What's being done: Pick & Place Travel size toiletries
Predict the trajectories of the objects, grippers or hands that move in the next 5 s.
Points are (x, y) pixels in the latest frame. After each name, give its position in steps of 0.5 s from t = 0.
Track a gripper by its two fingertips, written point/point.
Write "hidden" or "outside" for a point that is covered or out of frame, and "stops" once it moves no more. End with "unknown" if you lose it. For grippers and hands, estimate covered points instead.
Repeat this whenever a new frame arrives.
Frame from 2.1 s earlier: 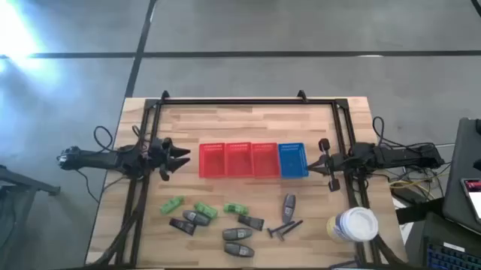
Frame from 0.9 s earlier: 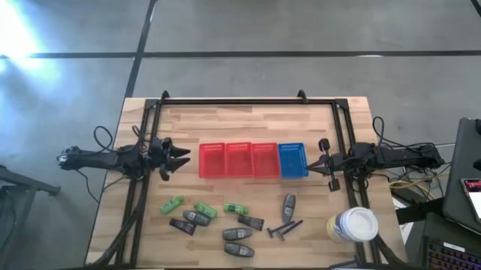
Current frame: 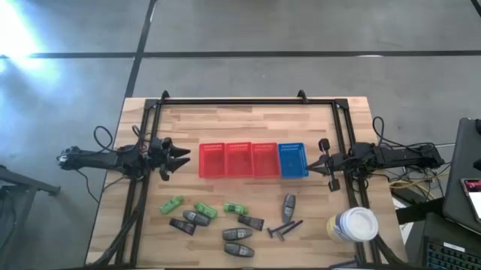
grey roll-on deodorant: (289, 208) (289, 208) (289, 208) (289, 208) (289, 208) (289, 208) (289, 208) (289, 209) (289, 210) (289, 209) (267, 192)
robot's left gripper: (190, 152)/(190, 160) (190, 152)/(190, 160) (190, 152)/(190, 160) (190, 152)/(190, 160) (190, 152)/(190, 160) (190, 152)/(190, 160) (190, 152)/(190, 160) (190, 152)/(190, 160) (190, 152)/(190, 160) (190, 152)/(190, 159) (188, 146)/(187, 147)
robot's right gripper: (305, 169)/(305, 169) (304, 168)/(304, 168) (309, 161)/(309, 161) (292, 172)/(292, 172) (290, 186)/(296, 184) (286, 202)/(298, 198) (282, 206)/(297, 205) (282, 210)/(299, 209) (287, 212)/(296, 211) (283, 214)/(289, 209) (264, 198)/(269, 192)

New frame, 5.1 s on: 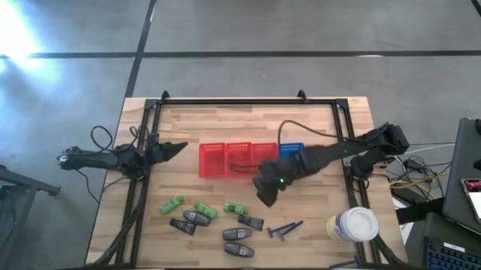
grey roll-on deodorant: (264, 190) (256, 174) (255, 169) (255, 163) (254, 160) (256, 160) (254, 159) (253, 158) (253, 159) (248, 160) (240, 163)
robot's left gripper: (187, 143)/(187, 144) (183, 136)/(181, 138) (217, 155)/(219, 165) (232, 141)/(230, 151) (243, 142)/(240, 151) (248, 141)/(246, 150) (249, 145)/(245, 157) (251, 150)/(247, 161) (252, 151)/(248, 161) (249, 154)/(247, 162) (242, 156)/(240, 164)
robot's right gripper: (261, 195)/(266, 189) (256, 183)/(259, 176) (255, 171)/(257, 165) (255, 169)/(256, 163) (254, 168)/(256, 161) (254, 168)/(256, 161) (254, 168)/(256, 161) (252, 167)/(254, 160) (250, 166)/(252, 159) (250, 166)/(252, 158) (250, 163)/(253, 151)

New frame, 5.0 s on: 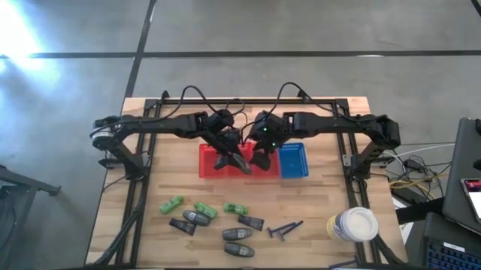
grey roll-on deodorant: (240, 163) (225, 158) (208, 159) (213, 159) stops
robot's left gripper: (242, 156)/(240, 164) (227, 148)/(226, 157) (210, 154)/(209, 161) (216, 153)/(215, 160) (213, 142)/(213, 154) (194, 172)/(188, 186) (199, 205)/(193, 220) (205, 215)/(202, 230) (202, 214)/(200, 226) (206, 175)/(212, 182) (212, 145)/(216, 153)
robot's right gripper: (250, 163)/(253, 151) (259, 149)/(266, 134) (269, 150)/(277, 139) (268, 150)/(277, 139) (268, 150)/(277, 139) stops

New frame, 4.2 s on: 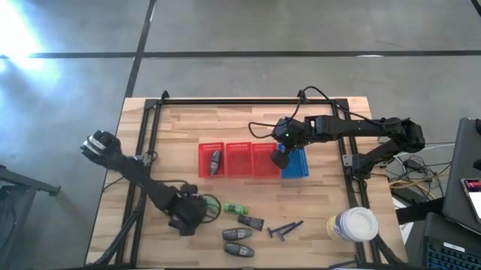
robot's left gripper: (199, 210)/(199, 220) (202, 145)/(210, 147) (212, 150)/(220, 152) (209, 145)/(217, 146) (206, 149)/(216, 150) (207, 154)/(217, 155) (204, 152)/(214, 154) (204, 153)/(214, 156) (218, 154)/(224, 164) (216, 185)/(213, 199) (209, 192)/(206, 207)
robot's right gripper: (271, 156)/(277, 143) (271, 153)/(277, 141) (270, 154)/(277, 140) (271, 153)/(278, 141) (271, 153)/(279, 139) (271, 153)/(279, 139) (271, 153)/(279, 139) (272, 153)/(279, 140) (271, 154)/(279, 140) (272, 162)/(278, 148) (268, 185)/(275, 172)

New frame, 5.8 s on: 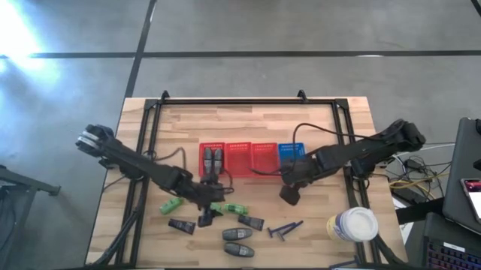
grey roll-on deodorant: (238, 234) (238, 234) hidden hidden hidden (234, 208) (223, 190) (206, 161) stops
robot's left gripper: (225, 201)/(224, 215) (237, 222)/(236, 237) (237, 224)/(239, 239) (234, 219)/(233, 234) (236, 223)/(232, 238) (230, 216)/(231, 228) (215, 177)/(225, 178) (203, 163)/(212, 163) (202, 162)/(214, 162) (231, 188)/(236, 202) (243, 234)/(239, 250)
robot's right gripper: (284, 193)/(291, 179) (299, 194)/(302, 176) (308, 190)/(311, 173) (305, 192)/(307, 174) (304, 192)/(307, 175) (304, 191)/(307, 175) (303, 187)/(305, 170) (297, 179)/(302, 164) (294, 175)/(300, 159) (295, 176)/(300, 160) (299, 179)/(303, 163)

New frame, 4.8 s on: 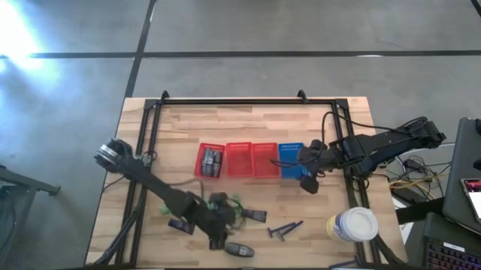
grey roll-on deodorant: (239, 250) hidden hidden hidden hidden (217, 163) stops
robot's left gripper: (235, 217)/(235, 233) (242, 243)/(238, 259) (239, 243)/(237, 258) (235, 220)/(241, 230) (211, 166)/(220, 167) (209, 160)/(220, 162) (214, 162)/(226, 164) (220, 166)/(231, 171) (221, 179)/(231, 187) (208, 175)/(217, 184) (204, 176)/(211, 187)
robot's right gripper: (297, 179)/(302, 162) (300, 179)/(304, 163) (300, 179)/(304, 163) (300, 179)/(304, 162) (299, 178)/(303, 161) (299, 178)/(304, 161) (298, 177)/(304, 160) (303, 184)/(306, 167) (311, 205)/(306, 189) (303, 226)/(298, 213) (300, 227)/(297, 219)

